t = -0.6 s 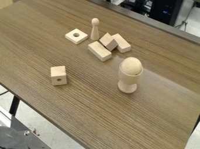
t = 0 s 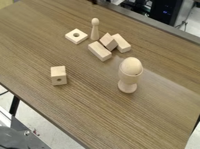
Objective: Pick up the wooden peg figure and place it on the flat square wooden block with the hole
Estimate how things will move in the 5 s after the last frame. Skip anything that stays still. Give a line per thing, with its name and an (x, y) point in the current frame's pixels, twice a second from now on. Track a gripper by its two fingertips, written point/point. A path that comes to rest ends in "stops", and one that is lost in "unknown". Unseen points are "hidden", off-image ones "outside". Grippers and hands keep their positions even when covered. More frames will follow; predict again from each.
wooden peg figure: (95, 30) (95, 30) (95, 30) (95, 30) (94, 30) (93, 30) (88, 23) (76, 15) (75, 21) (76, 24) (75, 25)
black robot gripper: (95, 4)/(113, 0) (87, 12)/(105, 7) (78, 21)/(97, 13) (86, 23)/(103, 17) (89, 23)/(101, 20) (89, 23)/(98, 20) (82, 16)/(91, 12) (69, 8)/(77, 4) (68, 14)/(76, 11) (69, 18)/(78, 14) (68, 18)/(77, 15)

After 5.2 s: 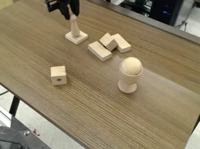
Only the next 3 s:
black robot gripper: (68, 20)/(77, 16) (69, 19)/(78, 15) (69, 19)/(78, 15) (68, 20)/(77, 17) (67, 21)/(76, 18) (65, 25)/(80, 19) (65, 17)/(86, 8)

